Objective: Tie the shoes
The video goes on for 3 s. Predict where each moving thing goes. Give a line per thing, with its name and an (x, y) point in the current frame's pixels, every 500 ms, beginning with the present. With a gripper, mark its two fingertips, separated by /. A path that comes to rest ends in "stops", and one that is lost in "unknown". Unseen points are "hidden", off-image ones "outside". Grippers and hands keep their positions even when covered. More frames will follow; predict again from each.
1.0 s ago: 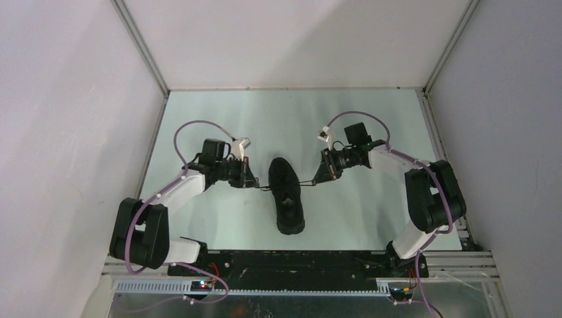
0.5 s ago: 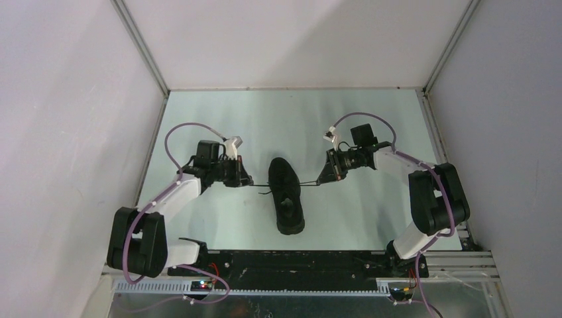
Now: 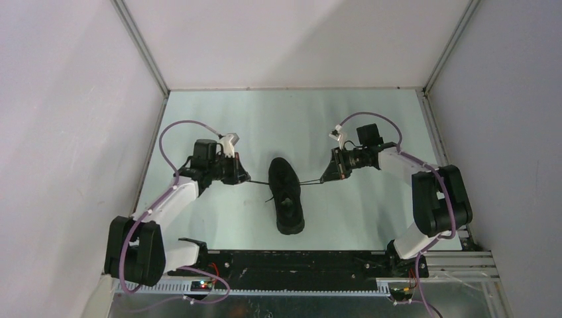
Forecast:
robot's left gripper: (249, 177)/(249, 177) (244, 176)/(244, 176) (243, 176)/(243, 176) (243, 176)/(243, 176) (234, 176)/(235, 176) (233, 169)/(248, 170) (208, 124)/(232, 127)
robot's right gripper: (321, 179)/(321, 179) (323, 178)/(323, 178) (323, 177)/(323, 177) (323, 176)/(323, 176) (330, 174)/(330, 174) (328, 163)/(339, 157) (365, 119)/(389, 112)

